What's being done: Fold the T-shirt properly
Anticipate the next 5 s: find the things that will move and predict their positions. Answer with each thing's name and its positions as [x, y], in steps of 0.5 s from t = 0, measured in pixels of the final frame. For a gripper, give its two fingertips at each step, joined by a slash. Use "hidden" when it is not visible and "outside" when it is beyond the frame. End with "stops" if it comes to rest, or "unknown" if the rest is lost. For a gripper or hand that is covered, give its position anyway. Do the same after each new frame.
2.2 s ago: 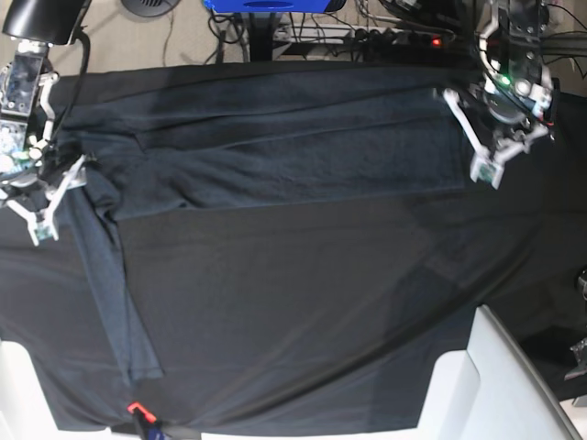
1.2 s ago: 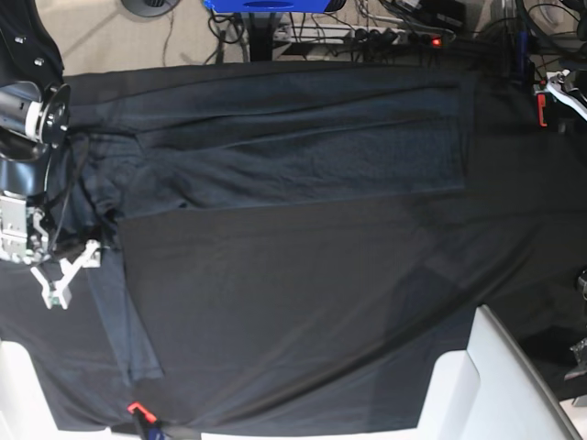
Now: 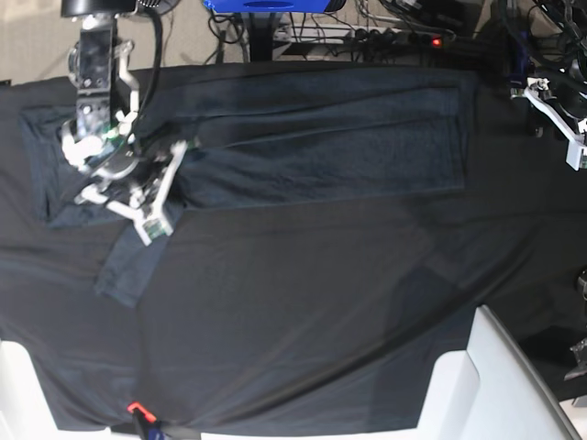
left gripper: [169, 187]/[160, 191] [164, 218]/[114, 230] [155, 246]/[83, 262] [145, 246]/[120, 250] [182, 215]/[175, 212] [248, 180]/[239, 183] [317, 161]/[310, 164] [365, 146]/[359, 150] [398, 133]/[392, 140] [386, 137]/[365, 152] [347, 137]/[292, 166]
right gripper: [534, 126]/[569, 143] [534, 120]/[569, 137] [543, 107]/[573, 123] [571, 80]/[585, 91] [570, 76]/[585, 89] [565, 79]/[585, 91] [555, 80]/[582, 94] [550, 81]/[580, 95] [550, 81]/[580, 95] [531, 90]/[557, 99] [483, 115]/[499, 109]

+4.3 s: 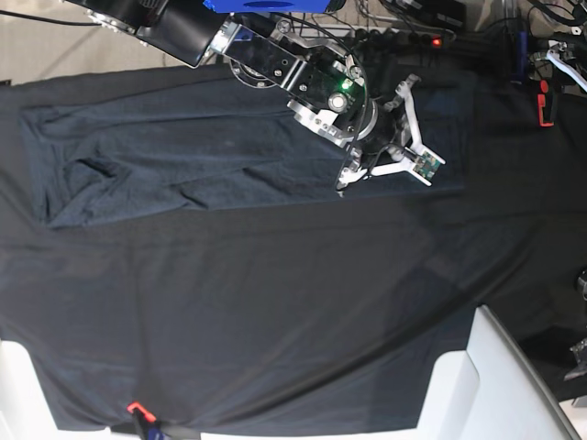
dark navy T-shirt: [246, 143] [246, 143] [246, 143] [245, 143] [245, 143] [244, 143] [256, 143] [271, 142] [255, 142] [236, 143] [220, 145]
left gripper: [402, 137]/[394, 147] [363, 137]/[321, 160] [324, 137]/[248, 174] [309, 137]/[219, 179] [310, 135]/[220, 179] [312, 134]/[222, 178] [288, 158]/[192, 191] [259, 188]/[154, 207] [224, 196]/[116, 204] [195, 197]/[89, 200] [174, 195]/[73, 195]
right gripper: [550, 81]/[580, 95] [502, 105]/[522, 105] [454, 130]/[465, 115] [434, 138]/[441, 120] [434, 136]/[439, 122] [433, 134]/[437, 124] [452, 136]/[455, 128] [475, 139]/[479, 132] [382, 157]/[387, 150] [314, 167]/[319, 161] [268, 171]/[273, 166]

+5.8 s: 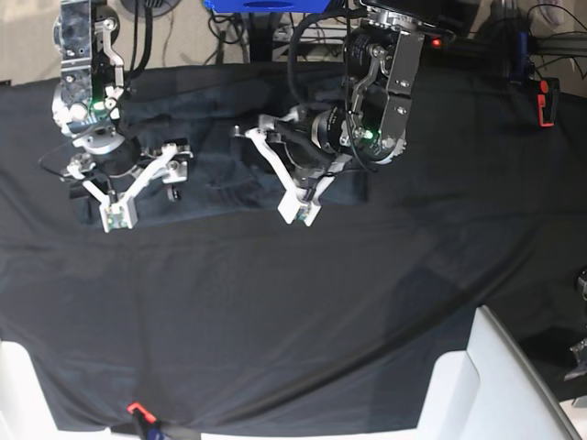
left gripper: [174, 197]/[73, 195] [171, 197]/[70, 195] [172, 197]/[71, 195] [174, 196]/[73, 195] [199, 188]/[100, 197] [238, 175]/[144, 200] [277, 162]/[188, 203] [281, 162]/[201, 203] [284, 161]/[217, 201] [277, 166]/[234, 192] [271, 168]/[251, 181]
right gripper: [253, 161]/[259, 156] [224, 172]/[240, 175] [243, 164]/[267, 174] [274, 152]/[306, 167] [336, 152]/[370, 169] [419, 161]/[451, 176] [503, 170]/[532, 183] [524, 104]/[552, 118] [528, 76]/[555, 90] [523, 72]/[551, 87] [521, 70]/[548, 84]

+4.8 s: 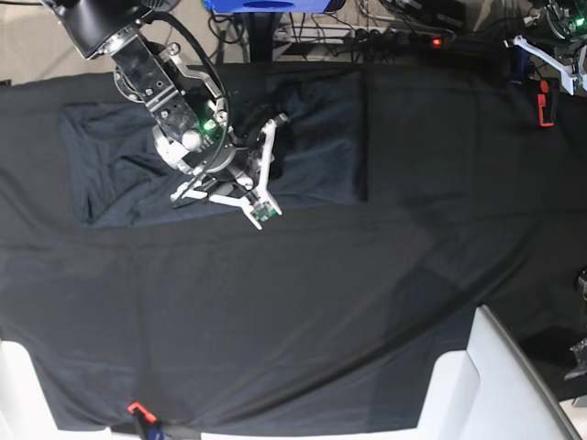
left gripper: [271, 169]/[244, 187] [270, 167]/[259, 173] [241, 181]/[232, 185] [223, 187]/[213, 190] [207, 190]/[197, 194] [221, 168]/[184, 180] [240, 145]/[188, 164] [254, 129]/[206, 151] [231, 123]/[217, 129] [201, 119]/[185, 126] [254, 131]/[205, 156]
right gripper: [521, 70]/[548, 84] [521, 70]/[548, 84] [521, 73]/[548, 88] [521, 74]/[548, 89] [521, 75]/[548, 90] stops

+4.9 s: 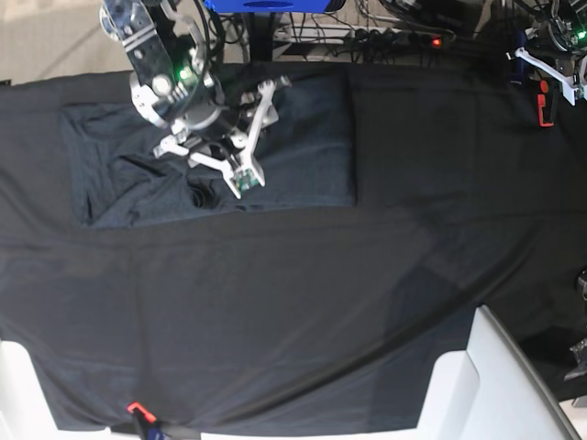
left gripper: [257, 130]/[204, 158] [234, 133]/[210, 145] [206, 119]/[196, 123] [188, 109]/[178, 113] [192, 103]/[180, 107] [180, 118]/[160, 125] [159, 134]/[130, 142] [171, 122]/[124, 134] [176, 119]/[135, 130] [168, 157]/[97, 173] [100, 172]/[78, 165]

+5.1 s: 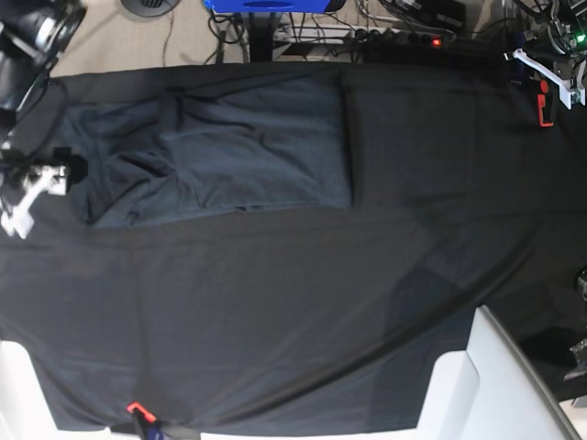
dark navy T-shirt: [210, 147] [210, 147] [215, 147] [220, 146] [224, 146] [234, 145] [264, 142] [285, 140] [289, 140] stops
left gripper: [84, 172]/[77, 159] [94, 167]/[90, 154] [130, 167]/[125, 148] [141, 162]/[137, 146] [146, 156]/[143, 145] [161, 160]/[160, 152] [229, 162]/[227, 153] [278, 154]/[276, 146] [309, 146]/[305, 134] [346, 135]/[340, 117] [369, 142]/[353, 115]

